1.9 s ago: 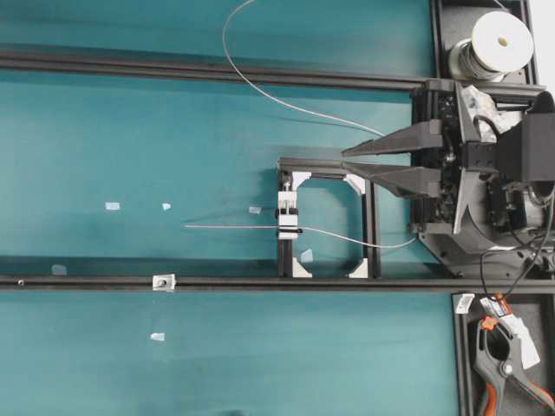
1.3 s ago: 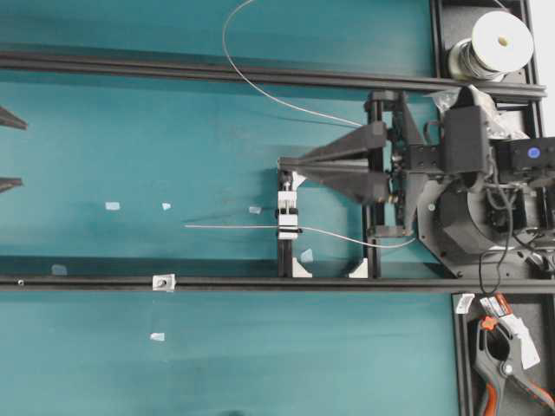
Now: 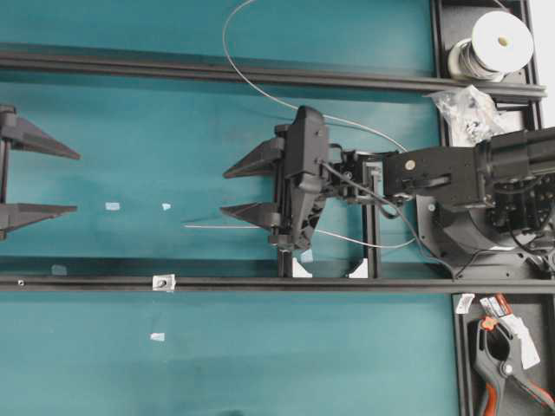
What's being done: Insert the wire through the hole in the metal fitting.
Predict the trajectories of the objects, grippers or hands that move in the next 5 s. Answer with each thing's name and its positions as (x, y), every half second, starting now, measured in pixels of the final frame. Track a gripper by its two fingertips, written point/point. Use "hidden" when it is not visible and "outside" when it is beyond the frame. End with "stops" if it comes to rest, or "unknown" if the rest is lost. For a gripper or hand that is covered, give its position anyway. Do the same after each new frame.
robot's left gripper: (82, 155)/(79, 212) (84, 158)/(81, 214) (84, 159)/(81, 214) (84, 159)/(81, 214) (84, 159)/(81, 214) (84, 159)/(81, 214) (84, 158)/(81, 213) (84, 158)/(81, 213) (84, 156)/(81, 211) (82, 155)/(79, 210) (66, 161)/(62, 217)
robot's right gripper: (225, 214)/(231, 173) (221, 224)/(228, 186) (221, 230)/(228, 192) (216, 241)/(223, 203) (217, 240)/(225, 205) (216, 235)/(221, 212) (222, 225)/(222, 224) (218, 224)/(218, 223) (224, 216)/(224, 215) (234, 213)/(234, 212) (250, 240)/(250, 239)

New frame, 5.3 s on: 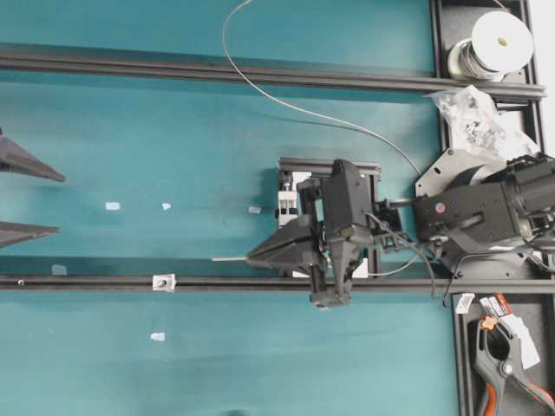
thin silver wire: (321, 163) (322, 167) (322, 171) (321, 172) (321, 172) (321, 173) (319, 174) (317, 175) stops
robot's left gripper: (67, 176)/(60, 232) (69, 196)/(58, 251) (81, 213)/(69, 266) (88, 221)/(75, 273) (94, 223)/(82, 275) (95, 222)/(83, 275) (95, 222)/(83, 275) (94, 227)/(81, 280) stops
robot's right gripper: (255, 258)/(255, 258) (256, 271)/(256, 270) (251, 284)/(251, 283) (248, 286)/(248, 285) (248, 286)/(248, 285) (248, 287)/(248, 286) (244, 292)/(244, 291) (237, 295)/(237, 294) (232, 291)/(232, 290) stops

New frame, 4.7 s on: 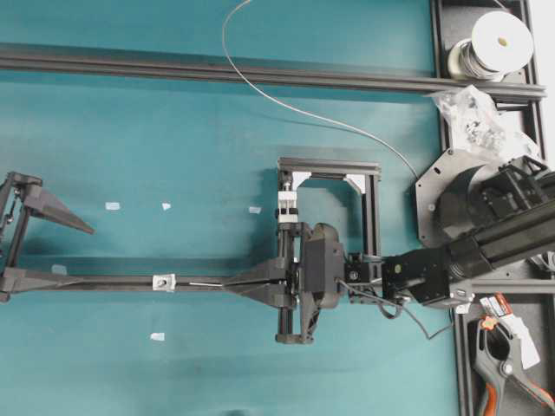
thin silver wire: (314, 175) (313, 177) (312, 177) (310, 176) (308, 175) (308, 175) (306, 175) (302, 175) (299, 176) stops
robot's left gripper: (96, 228)/(82, 281) (96, 229)/(83, 281) (98, 229)/(85, 281) (98, 229)/(85, 281) (98, 229)/(85, 281) (98, 229)/(85, 281) (98, 229)/(85, 281) (100, 229)/(87, 281) (108, 232)/(95, 284) (124, 236)/(113, 287) (145, 242)/(134, 292)
robot's right gripper: (230, 287)/(230, 286) (227, 293)/(227, 292) (224, 293)/(224, 292) (220, 289)/(220, 288) (217, 284)/(217, 283) (215, 283)/(215, 282) (210, 282)/(210, 281) (200, 280)/(200, 279) (190, 281)/(190, 281) (183, 284)/(183, 283) (182, 281)/(182, 280)

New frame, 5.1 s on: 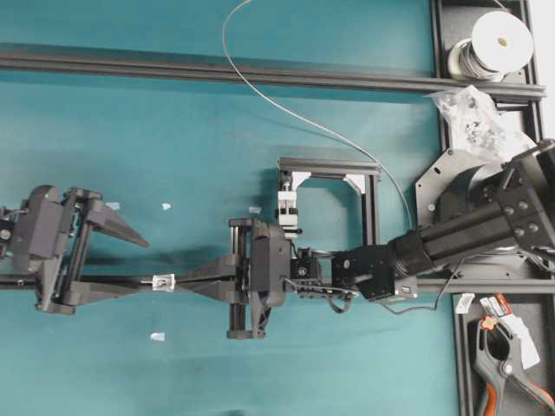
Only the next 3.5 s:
thin silver wire: (296, 177) (296, 177) (296, 177) (296, 177) (295, 178) (287, 182) (269, 183) (260, 184)
robot's left gripper: (149, 244)/(139, 293) (159, 252)/(151, 290) (153, 277)/(152, 281) (152, 280)/(152, 280) (152, 280)/(152, 280) (138, 286)/(138, 286) (88, 273)/(88, 273) (66, 269)/(66, 269)
robot's right gripper: (182, 281)/(182, 280) (182, 282)/(182, 281) (182, 281)/(182, 280) (182, 281)/(182, 281) (182, 283)/(182, 282) (180, 310)/(185, 257) stops

